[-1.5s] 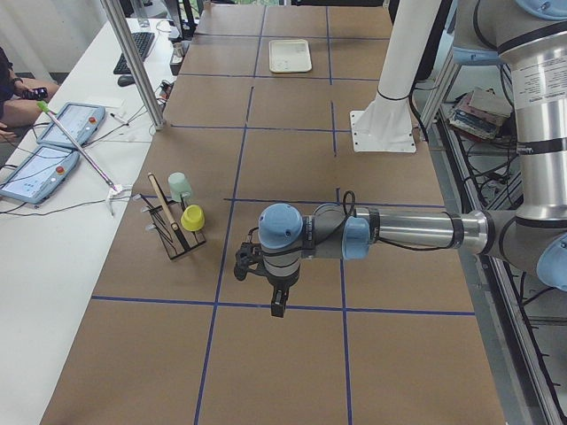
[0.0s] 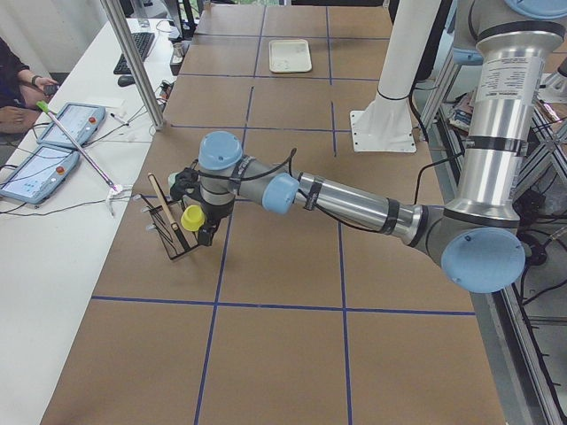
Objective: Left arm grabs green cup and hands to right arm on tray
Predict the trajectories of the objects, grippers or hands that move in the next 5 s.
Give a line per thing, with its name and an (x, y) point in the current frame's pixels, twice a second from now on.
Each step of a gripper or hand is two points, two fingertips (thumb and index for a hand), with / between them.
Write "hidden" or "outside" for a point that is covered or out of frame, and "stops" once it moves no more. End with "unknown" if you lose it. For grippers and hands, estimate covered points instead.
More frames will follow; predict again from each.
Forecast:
pale green cup: (180, 186) (180, 186) (180, 186) (180, 186) (180, 186) (180, 186) (180, 186) (182, 182) (190, 168) (199, 153) hidden
person's left hand: (48, 88)/(58, 84) (65, 69)/(73, 66) (83, 51)/(89, 48) (92, 42)/(97, 38) outside outside outside outside outside outside outside
person's right hand: (21, 111)/(25, 118) (27, 108)/(30, 115) (32, 106)/(36, 112) (35, 104)/(39, 111) outside outside outside outside outside outside outside
robot's left gripper: (209, 240)/(222, 215) (200, 194)/(210, 173) (187, 185)/(194, 168) (173, 186)/(179, 170) (170, 190)/(177, 174) (172, 192)/(179, 176) (173, 192)/(179, 177) (171, 186)/(176, 175) (172, 162)/(177, 150) (187, 153)/(190, 140) (225, 144)/(223, 128)
robot's right gripper: (292, 6)/outside (292, 6)/outside (292, 6)/outside (292, 6)/outside (292, 6)/outside (292, 6)/outside (292, 6)/outside (292, 6)/outside (292, 6)/outside (288, 7)/(287, 1) (280, 13)/(280, 10)

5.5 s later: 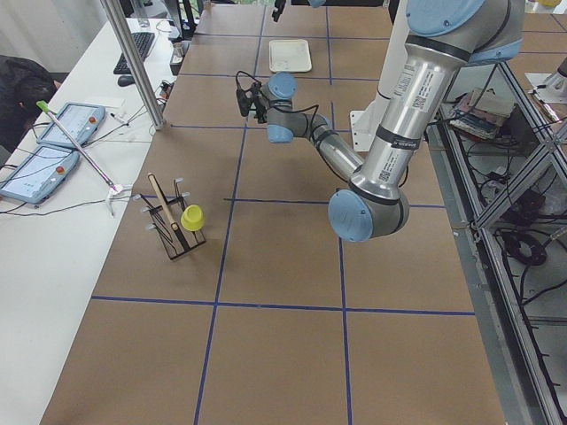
robot's left gripper: (255, 118)/(251, 102) (280, 99)/(276, 83) (296, 85)/(292, 69) (298, 76)/(293, 60) (299, 74)/(293, 59) (301, 75)/(295, 60) (303, 75)/(297, 59) (303, 74)/(298, 59) (303, 74)/(298, 58) (303, 73)/(298, 58) (302, 77)/(294, 56)
robot's right gripper: (273, 19)/(274, 23) (280, 22)/(281, 34) (298, 28)/(296, 47) (308, 37)/(306, 58) (308, 37)/(306, 59) (305, 36)/(303, 59) (303, 38)/(301, 60) (301, 42)/(300, 60) (300, 50)/(300, 58) (301, 53)/(301, 56) (302, 54)/(302, 56)

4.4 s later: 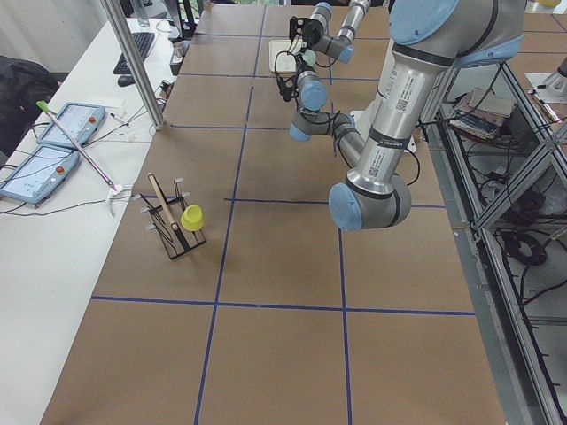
pale green cup: (307, 60) (300, 66) (294, 71) (288, 72) (283, 57) (278, 42) (276, 32) (277, 32) (279, 33) (282, 41) (285, 50)
robot's left gripper: (303, 73)/(298, 58) (303, 76)/(296, 56) (286, 86)/(278, 64) (254, 124)/(247, 102) (232, 162)/(231, 140) (238, 199)/(246, 180) (252, 251)/(262, 227) (285, 301)/(290, 269) (294, 308)/(298, 275) stops
robot's right gripper: (301, 52)/(301, 56) (302, 55)/(302, 56) (300, 56)/(300, 57) (283, 74)/(284, 75) (269, 74)/(269, 74) (274, 51)/(274, 50) (278, 35)/(278, 34) (279, 34)/(279, 33) (279, 38)/(279, 37) (283, 48)/(283, 48) (286, 53)/(286, 51)

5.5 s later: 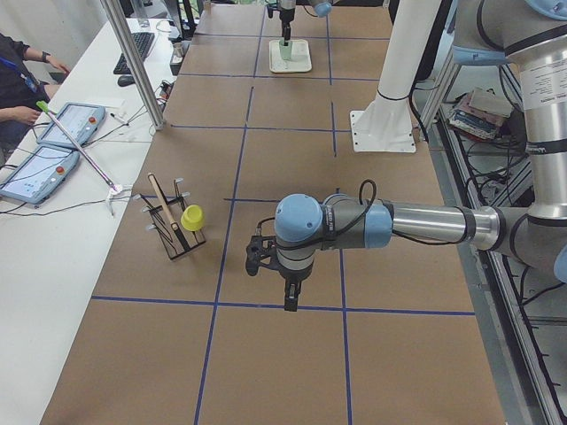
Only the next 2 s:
person's left hand: (64, 71)/(71, 73) (87, 53)/(92, 51) (90, 50)/(95, 47) stops
robot's right gripper: (285, 48)/(283, 39) (285, 18)/(281, 9) (300, 3)/outside stops

